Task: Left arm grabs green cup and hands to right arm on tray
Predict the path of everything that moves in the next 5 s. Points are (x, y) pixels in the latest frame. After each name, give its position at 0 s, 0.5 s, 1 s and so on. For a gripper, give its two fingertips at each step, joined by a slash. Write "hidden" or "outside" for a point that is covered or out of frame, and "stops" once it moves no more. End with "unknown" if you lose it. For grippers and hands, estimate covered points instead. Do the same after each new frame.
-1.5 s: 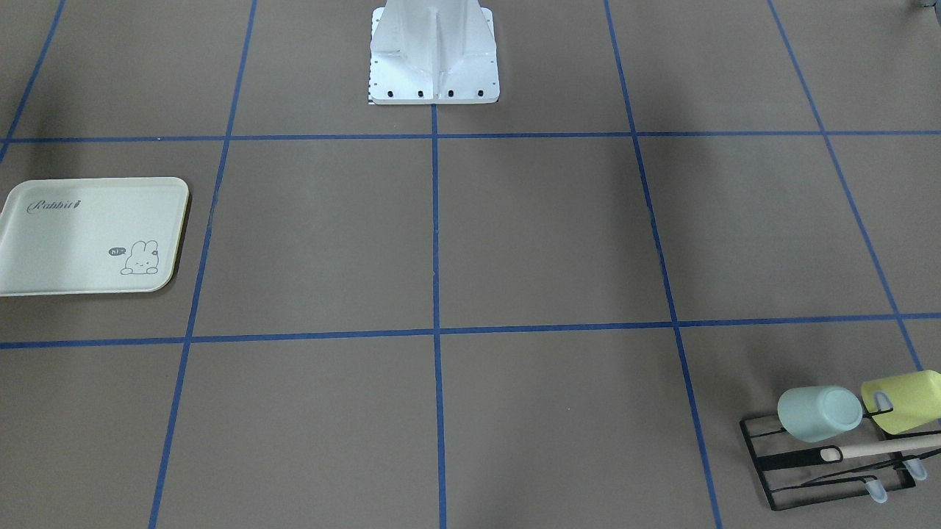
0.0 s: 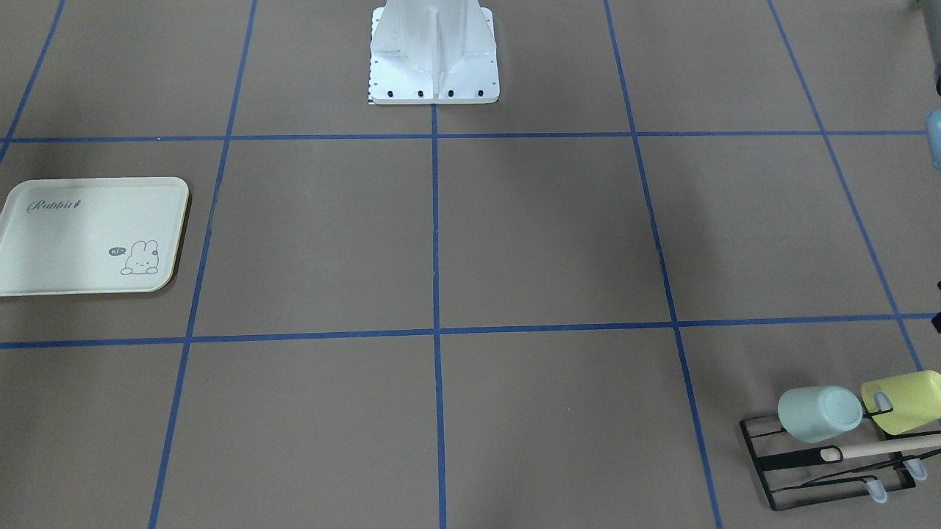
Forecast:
pale green cup: (819, 413) (819, 413) (819, 413) (819, 413) (819, 413) (822, 413) (838, 414) (842, 397) (836, 364) (830, 331) (731, 260)
robot's left gripper: outside/(918, 350) (903, 397)/(834, 386) (874, 404)/(806, 395) (868, 413)/(800, 403) (868, 414)/(801, 403) (866, 414)/(803, 404) (877, 420)/(827, 411) (905, 401)/(855, 389) outside/(900, 341) (876, 327)/(836, 318) (745, 275)/(709, 265)
robot's right gripper: outside outside outside outside outside outside outside outside outside outside (132, 225)/(84, 256)

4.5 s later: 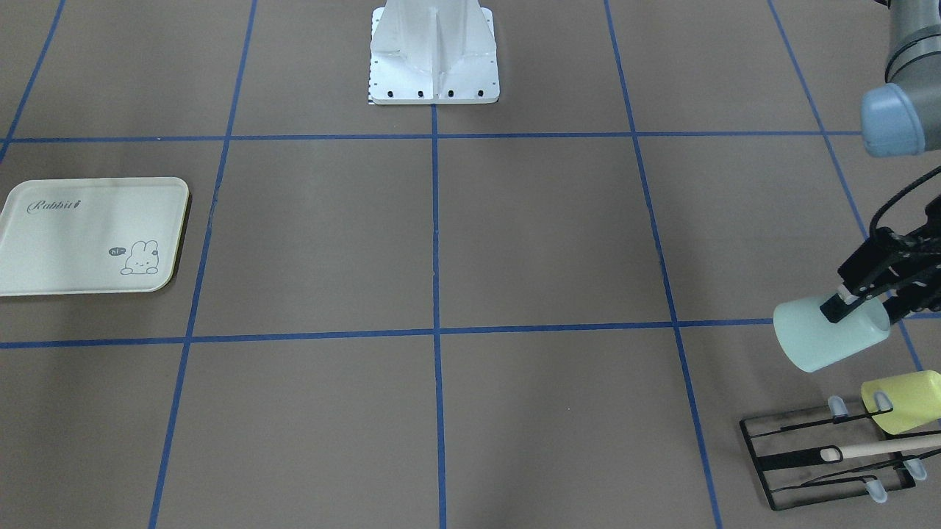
pale green cup: (831, 332) (732, 261) (633, 189) (546, 116) (502, 50) (476, 2) (456, 0) hidden hidden hidden hidden
robot's left gripper: (877, 327)/(837, 318) (747, 276)/(711, 266) (647, 178)/(614, 158) (580, 113)/(547, 83) (545, 43)/(510, 5) outside outside outside outside outside outside
robot's right gripper: outside (130, 226)/(82, 257) (290, 130)/(269, 188) outside/(388, 65) outside outside outside outside outside outside outside

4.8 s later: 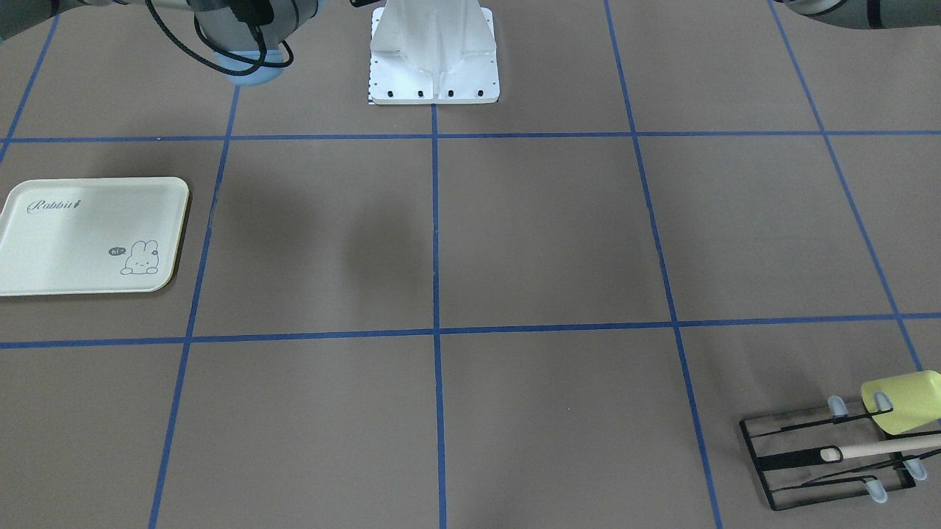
pale green cup: hidden hidden hidden hidden hidden (412, 0) (314, 97) (212, 199) (95, 268) (1, 280) (2, 265)
robot's left gripper: outside outside outside outside outside outside outside (508, 11)/outside (571, 80)/(523, 27) (749, 180)/(696, 145) outside/(888, 183)
robot's right gripper: outside outside outside outside outside outside (381, 75)/(380, 78) (264, 200)/(262, 202) (102, 256)/(99, 257) outside outside

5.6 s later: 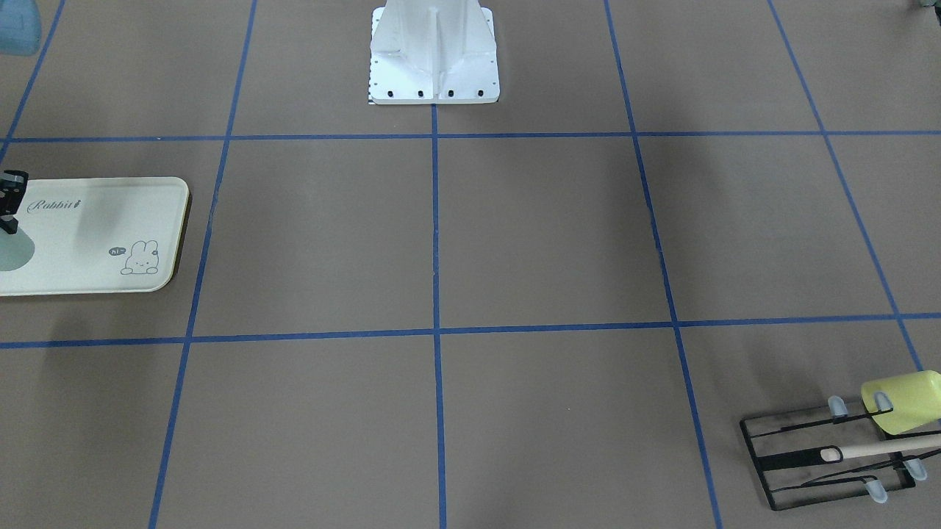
pale green cup: (4, 245) (27, 242) (52, 240) (84, 242) stops
robot's right gripper: (14, 230)/(11, 230) (44, 226)/(41, 227) (78, 228)/(75, 228) (98, 230)/(93, 231) (122, 222)/(67, 232) (72, 228)/(2, 236) outside outside outside outside outside

